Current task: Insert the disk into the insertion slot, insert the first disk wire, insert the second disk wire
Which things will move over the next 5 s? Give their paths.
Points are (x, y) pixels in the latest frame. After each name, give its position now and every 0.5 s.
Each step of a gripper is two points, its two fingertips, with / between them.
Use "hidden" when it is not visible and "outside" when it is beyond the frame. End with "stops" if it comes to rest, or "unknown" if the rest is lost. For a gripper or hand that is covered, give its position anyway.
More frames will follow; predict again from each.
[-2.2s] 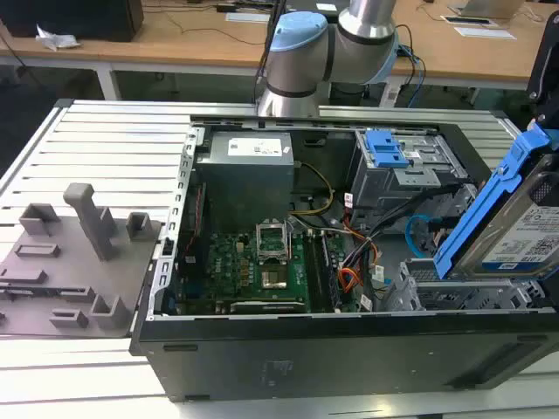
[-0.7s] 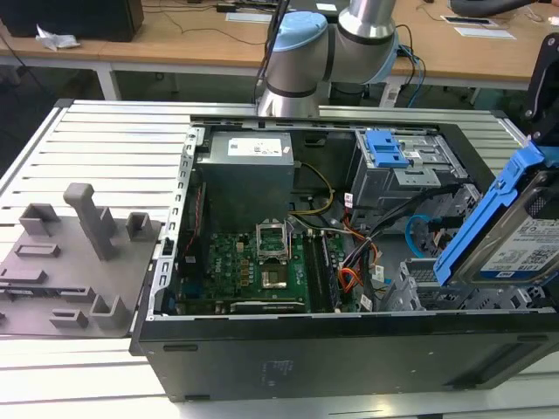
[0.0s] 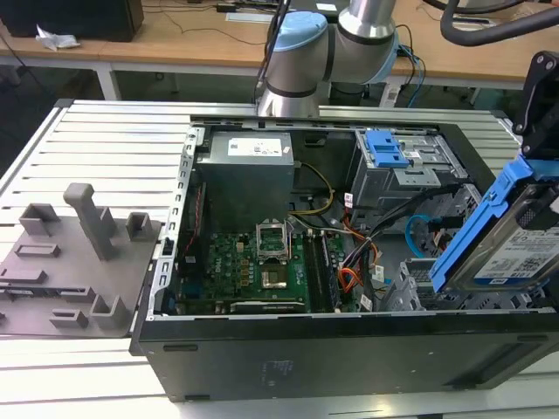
hard disk in blue caddy: (524, 236) (520, 241) (517, 241) (513, 237) (509, 231) (506, 228) (501, 224) (495, 221) (493, 226) (490, 234) (486, 242)
gripper: (516, 192)/(534, 215) (511, 198)/(529, 221) (509, 200)/(526, 224) (503, 194)/(520, 217) (497, 189)/(512, 211) (492, 188)/(508, 209) (487, 182)/(502, 203) (481, 180)/(495, 201) (482, 185)/(497, 206) (477, 195)/(491, 215) (472, 202)/(485, 222)

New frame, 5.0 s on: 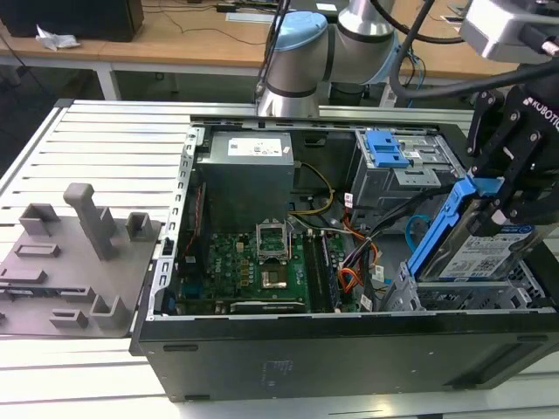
hard disk in blue caddy: (486, 242) (482, 247) (479, 251) (476, 254) (470, 262) (446, 289) (441, 294) stops
gripper: (472, 202)/(485, 222) (467, 209)/(480, 230) (464, 213)/(477, 234) (460, 220)/(472, 241) (459, 221)/(471, 242) (458, 219)/(473, 245) (460, 224)/(469, 240) (464, 232)/(465, 232) (464, 232)/(465, 232) (461, 236)/(461, 237) (458, 241)/(458, 242)

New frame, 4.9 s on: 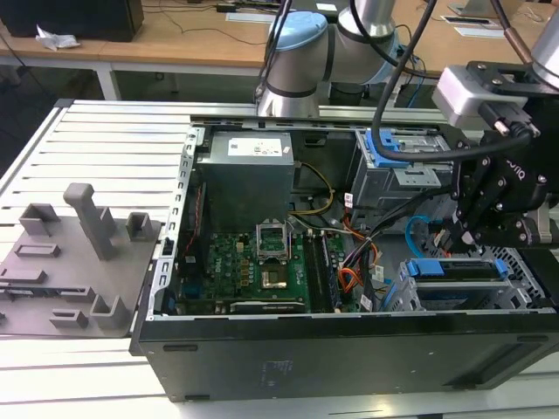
gripper: (458, 241)/(458, 241) (453, 248)/(453, 249) (451, 254)/(451, 254) (455, 256)/(455, 257) (456, 257)/(456, 257) (456, 257)/(456, 257) (456, 257)/(456, 257) (460, 257)/(461, 257) (476, 256)/(476, 257) (480, 253)/(480, 253) (480, 252)/(480, 253)

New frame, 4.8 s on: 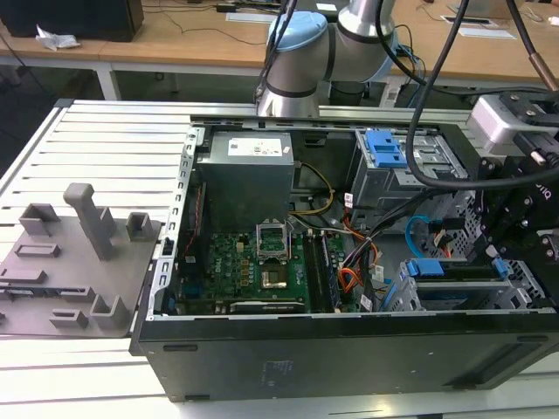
gripper: (480, 253)/(480, 253) (480, 252)/(480, 253) (475, 243)/(486, 263) (475, 242)/(486, 262) (475, 242)/(486, 261) (469, 232)/(480, 251) (463, 222)/(474, 240) (457, 209)/(467, 225) (453, 203)/(463, 218) (449, 208)/(459, 224) (449, 209)/(458, 224)

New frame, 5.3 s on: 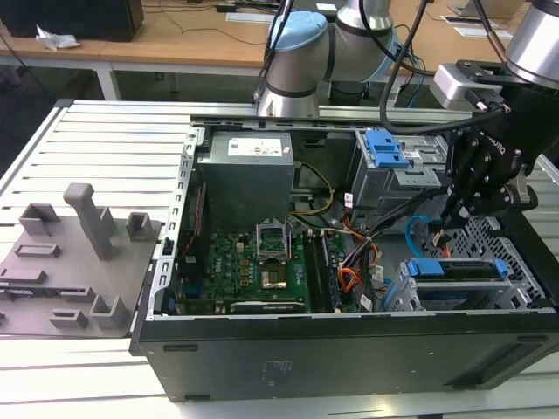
multicolored power cable with black connector: (443, 230) (443, 230) (443, 231) (444, 233) (446, 237) (448, 242) (450, 245) (453, 248) (454, 250) stops
gripper: (451, 212)/(456, 220) (452, 214)/(455, 219) (452, 215)/(455, 219) (455, 219)/(457, 223) (456, 222)/(459, 226) (460, 228)/(463, 233) (463, 233)/(466, 238) (464, 236)/(467, 241) (466, 239)/(469, 244) (468, 243)/(471, 248) (470, 246)/(473, 251)

